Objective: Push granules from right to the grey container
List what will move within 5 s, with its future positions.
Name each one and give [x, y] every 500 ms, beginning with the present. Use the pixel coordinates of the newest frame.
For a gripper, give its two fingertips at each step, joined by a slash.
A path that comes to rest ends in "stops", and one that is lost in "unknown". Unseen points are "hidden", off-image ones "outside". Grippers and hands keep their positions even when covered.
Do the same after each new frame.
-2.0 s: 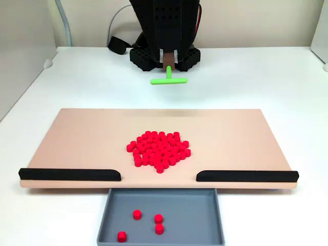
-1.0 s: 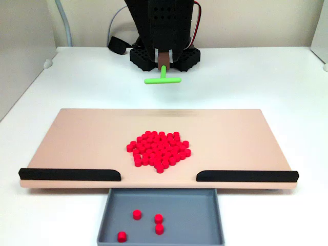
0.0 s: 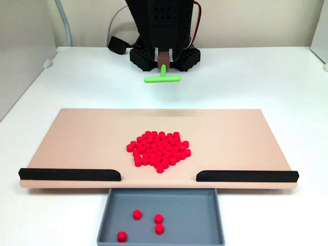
green T-shaped pusher with brown handle: [163, 68] [158, 70] [142, 74] [121, 81] [100, 93] [89, 115] [93, 135] [99, 139] [103, 142] [106, 145] [110, 147]
gripper: [157, 56]/[162, 57] [153, 57]/[159, 58] [131, 60]/[136, 60] [103, 68]/[107, 66] [77, 89]/[81, 87] [66, 110]/[69, 107] [68, 134]/[72, 131] [72, 139]/[76, 135] [79, 142]/[83, 138] [79, 143]/[83, 139] [88, 144]/[93, 140]

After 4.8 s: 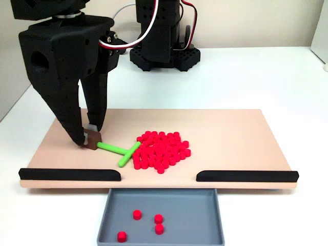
green T-shaped pusher with brown handle: [109, 147] [111, 149] [116, 151] [121, 153] [125, 156] [126, 157] [128, 159] [131, 161] [134, 163] [138, 111] [153, 69]
pile of red granules: [160, 150] [161, 151] [163, 152] [164, 153] [165, 154] [165, 155] [166, 155] [167, 153] stops
gripper: [85, 144]/[89, 140] [88, 144]/[93, 141] [94, 145]/[100, 142] [99, 146]/[105, 143] [104, 146]/[110, 143] [106, 146]/[113, 143] [110, 145]/[116, 143] [111, 146]/[118, 144] [122, 153]/[129, 152] [123, 93]/[130, 93] [155, 50]/[162, 50]

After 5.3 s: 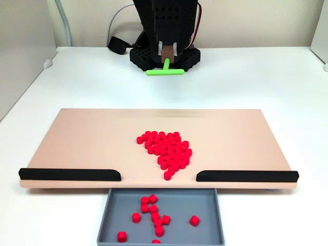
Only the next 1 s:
green T-shaped pusher with brown handle: [167, 63] [165, 65] [161, 68]

